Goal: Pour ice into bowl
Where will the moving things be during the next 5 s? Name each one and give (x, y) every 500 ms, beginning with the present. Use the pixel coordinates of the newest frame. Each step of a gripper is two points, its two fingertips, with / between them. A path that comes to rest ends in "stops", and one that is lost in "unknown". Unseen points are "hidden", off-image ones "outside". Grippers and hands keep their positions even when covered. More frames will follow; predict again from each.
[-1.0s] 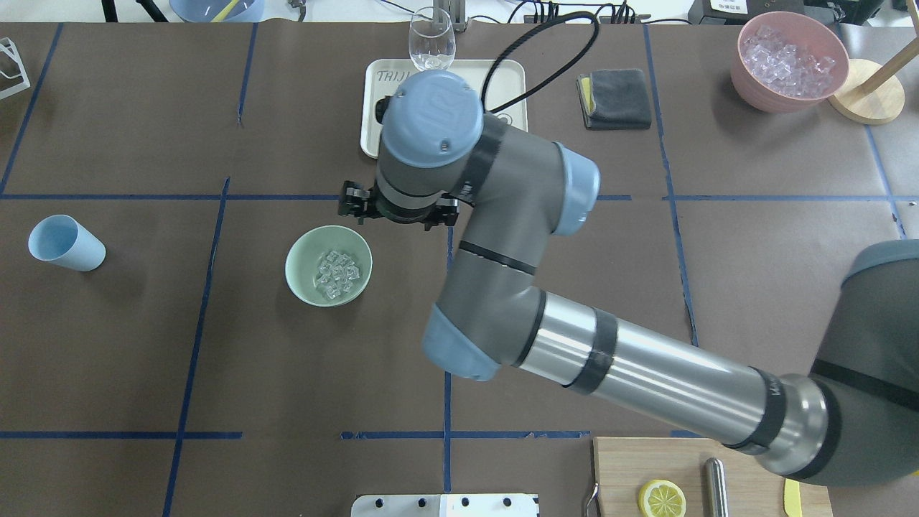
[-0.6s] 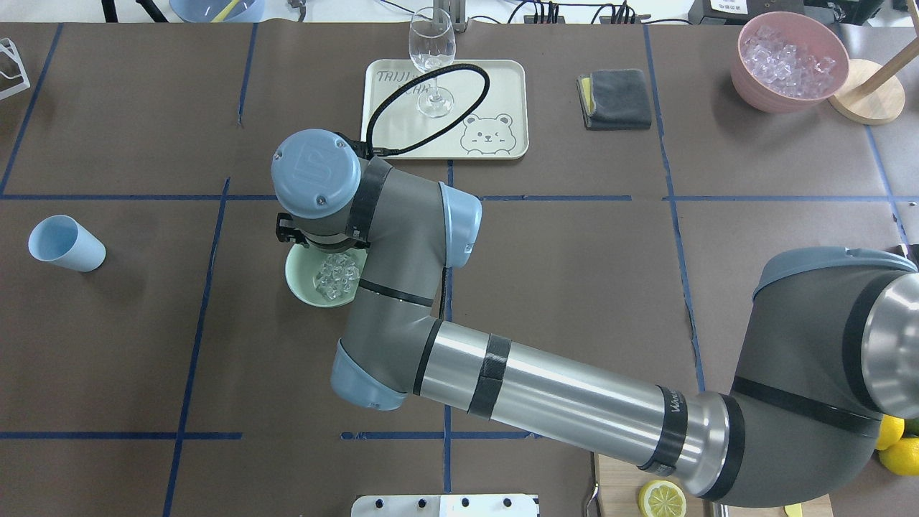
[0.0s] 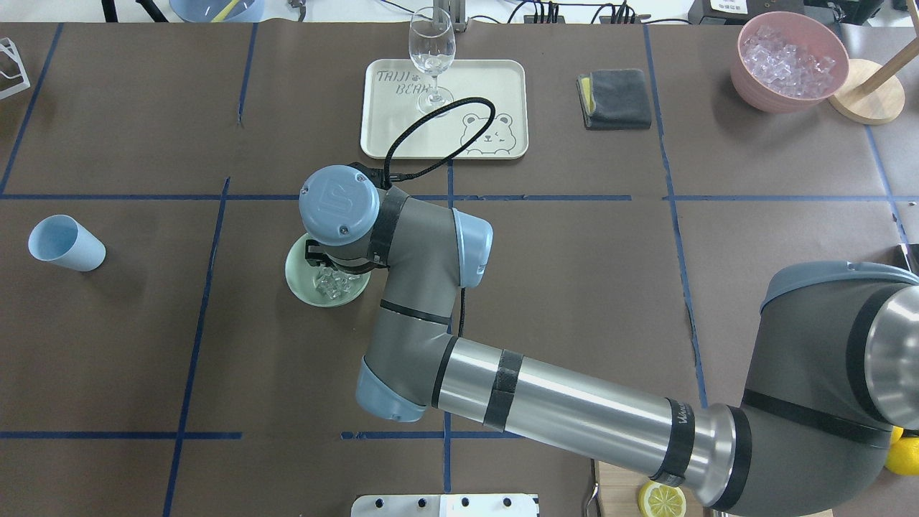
green bowl with ice: (329, 266) (328, 266) (368, 255) (500, 229) (651, 236) (736, 253) (770, 262) (795, 269) stops
robot's right gripper: (337, 265)/(386, 266) (360, 275)/(376, 276) (394, 264)/(396, 264) (532, 227)/(535, 227) (704, 229)/(706, 228) (781, 258)/(783, 258) (820, 266)/(822, 265) (843, 242)/(878, 239) outside outside outside

